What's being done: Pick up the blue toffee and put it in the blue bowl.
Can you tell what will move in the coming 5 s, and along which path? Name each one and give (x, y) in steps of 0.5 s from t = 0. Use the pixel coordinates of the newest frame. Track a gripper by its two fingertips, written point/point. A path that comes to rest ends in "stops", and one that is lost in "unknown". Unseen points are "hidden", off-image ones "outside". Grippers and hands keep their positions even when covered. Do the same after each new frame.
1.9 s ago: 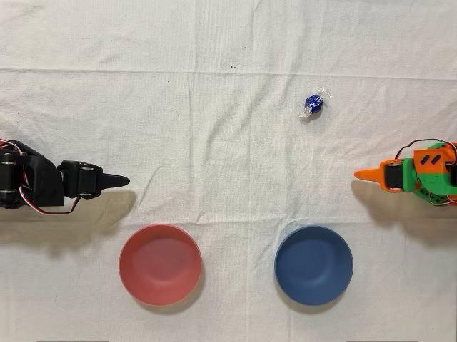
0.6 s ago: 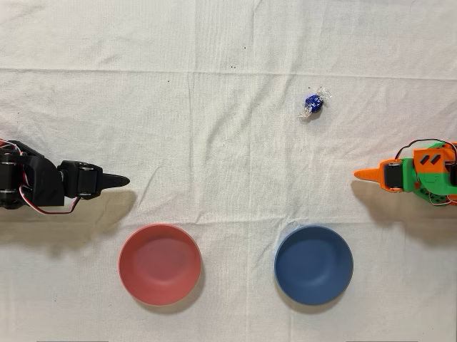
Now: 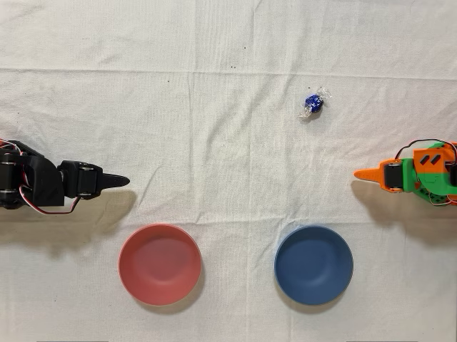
gripper: (354, 175)/(354, 175) (354, 172)/(354, 172) (355, 171)/(355, 171) (346, 147)/(346, 147) (343, 129)/(343, 129) (346, 106)/(342, 102) (343, 112)/(325, 98) (335, 112)/(316, 98) (325, 110)/(307, 96) (319, 108)/(301, 96) (315, 108)/(306, 102)

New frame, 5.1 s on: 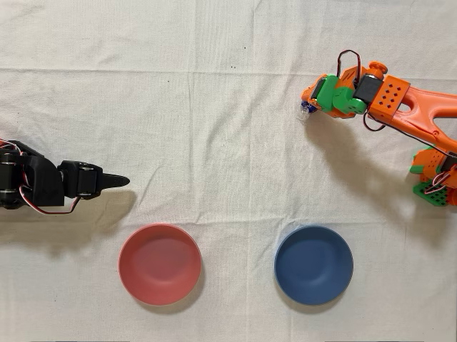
blue wrapped toffee: (310, 105) (303, 118) (301, 162) (319, 244) (321, 275) (309, 274) (298, 273) (294, 272) stops
gripper: (315, 108)/(305, 101) (313, 111)/(303, 106) (304, 162)/(293, 162) (320, 246)/(311, 254) (332, 276)/(324, 285) (316, 265)/(306, 273) (318, 250)/(299, 263) (342, 212)/(340, 213) (354, 178)/(354, 178) (353, 175)/(352, 175) (348, 174)/(348, 174)

